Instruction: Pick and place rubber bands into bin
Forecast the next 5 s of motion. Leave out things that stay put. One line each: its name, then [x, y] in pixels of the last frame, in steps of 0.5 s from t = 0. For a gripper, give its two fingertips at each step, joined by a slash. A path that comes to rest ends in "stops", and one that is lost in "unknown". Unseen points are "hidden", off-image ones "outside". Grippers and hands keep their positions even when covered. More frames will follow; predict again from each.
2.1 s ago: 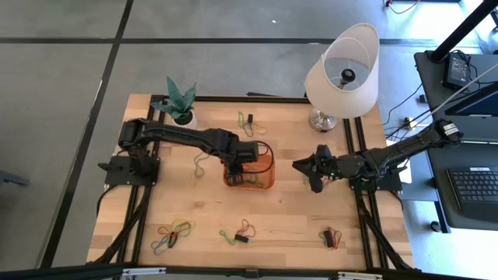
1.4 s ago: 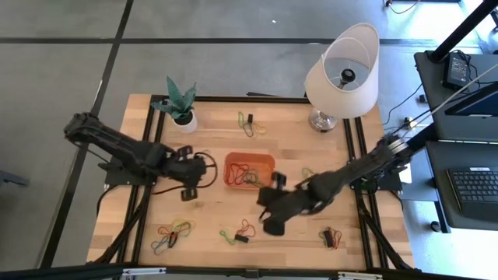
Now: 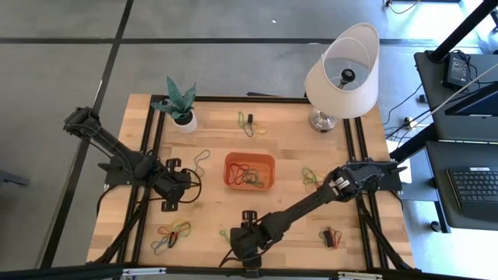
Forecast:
robot's left gripper: [185, 186]/[184, 192] [186, 185]/[185, 191] [186, 184]/[186, 190] [186, 184]/[186, 190] [187, 183]/[187, 189] [188, 183]/[188, 189] [189, 181]/[189, 187] [192, 186]/[192, 192] [192, 186]/[193, 192] [195, 179]/[196, 185] [199, 169]/[200, 174]
robot's right gripper: [242, 246]/[242, 237] [242, 241]/[242, 241] [241, 241]/[241, 241] [241, 245]/[242, 241] [242, 243]/[243, 238] [246, 238]/[246, 238] [250, 232]/[250, 232] [240, 216]/[240, 216] [260, 170]/[260, 170] [266, 172]/[266, 172] [265, 174]/[265, 170]

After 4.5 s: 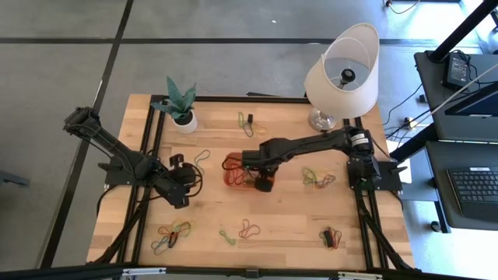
robot's left gripper: [195, 179]/[196, 185] [199, 169]/[200, 174] [209, 154]/[213, 161] [220, 127]/[224, 133] [236, 100]/[240, 106] [242, 110]/[247, 114] [238, 116]/[241, 119] [231, 119]/[231, 119] [237, 111]/[238, 112] [231, 118]/[238, 121] [233, 124]/[237, 126]
robot's right gripper: [266, 172]/[266, 172] [265, 174]/[265, 170] [276, 154]/[276, 150] [300, 161]/[301, 160] [302, 161]/[302, 161] [302, 156]/[302, 156] stops

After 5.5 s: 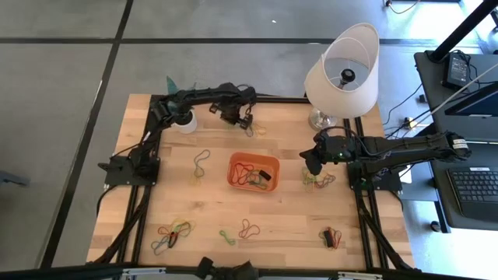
green rubber band: [235, 122] hidden hidden hidden hidden hidden hidden hidden hidden [247, 173] [247, 173]
robot's left gripper: [231, 122]/[231, 122] [237, 118]/[237, 118] [246, 149]/[246, 149] [247, 171]/[247, 171] [247, 170]/[248, 173] [245, 168]/[249, 175] [245, 171]/[250, 177] [255, 168]/[258, 175] [239, 166]/[239, 166] [208, 163]/[208, 164] [201, 170]/[201, 170]
robot's right gripper: [300, 155]/[300, 155] [300, 155]/[300, 155] [300, 155]/[300, 155] [299, 158]/[299, 158] [299, 161]/[300, 161] [301, 162]/[301, 162] [301, 162]/[301, 162] [301, 162]/[301, 162] [298, 159]/[298, 159] [319, 189]/[319, 189] [329, 231]/[334, 229]

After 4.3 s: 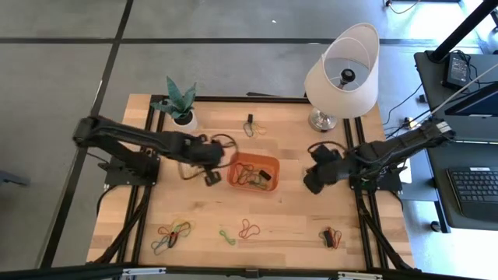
robot's left gripper: [219, 163]/[219, 163] [202, 165]/[202, 165] [200, 173]/[200, 173] [200, 173]/[200, 173] [200, 173]/[200, 173] [200, 173]/[200, 174] [198, 174]/[198, 175] [194, 173]/[194, 173] stops
robot's right gripper: [307, 173]/[307, 173] [327, 218]/[329, 217] [326, 235]/[334, 233] [324, 238]/[332, 236] [329, 238]/[330, 238] [331, 231]/[331, 231] [323, 215]/[323, 215] [266, 186]/[266, 186] [243, 169]/[243, 169] [241, 172]/[242, 171] [239, 172]/[243, 169]

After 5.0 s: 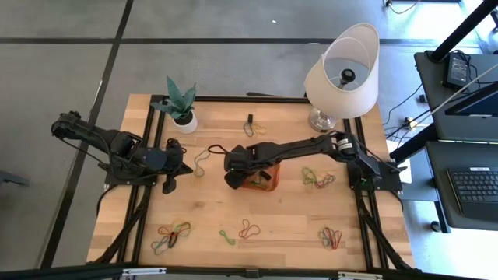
robot's left gripper: [193, 172]/[193, 172] [194, 176]/[194, 176] [210, 185]/[210, 185] [206, 199]/[206, 199] [192, 210]/[194, 211] [181, 221]/[186, 226] [177, 230]/[182, 234] [179, 231]/[183, 235] [181, 233]/[183, 235] [181, 239]/[181, 239] [176, 228]/[176, 228]
robot's right gripper: [239, 172]/[243, 169] [242, 173]/[244, 171] [282, 177]/[282, 177] [310, 189]/[310, 189] stops

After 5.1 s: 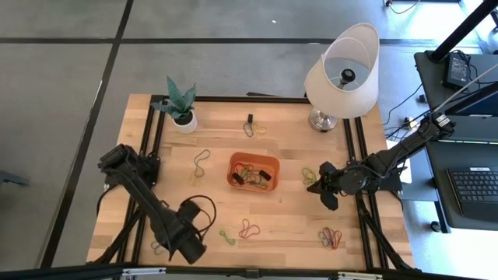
robot's left gripper: [179, 224]/[179, 224] [204, 192]/[204, 193] [241, 159]/[241, 159] [251, 159]/[251, 160] [254, 167]/[254, 167] [252, 166]/[254, 172] [253, 163]/[256, 168] [252, 178]/[256, 184] [241, 178]/[243, 185] [240, 175]/[240, 182] [215, 166]/[216, 173]
robot's right gripper: [307, 191]/[308, 190] [307, 191]/[307, 190] [306, 187]/[307, 187] [305, 179]/[305, 178] [304, 175]/[304, 175] [304, 175]/[304, 175] [304, 175]/[305, 175] [305, 175]/[305, 175] [304, 179]/[304, 178] [299, 173]/[299, 173] [308, 170]/[311, 168]

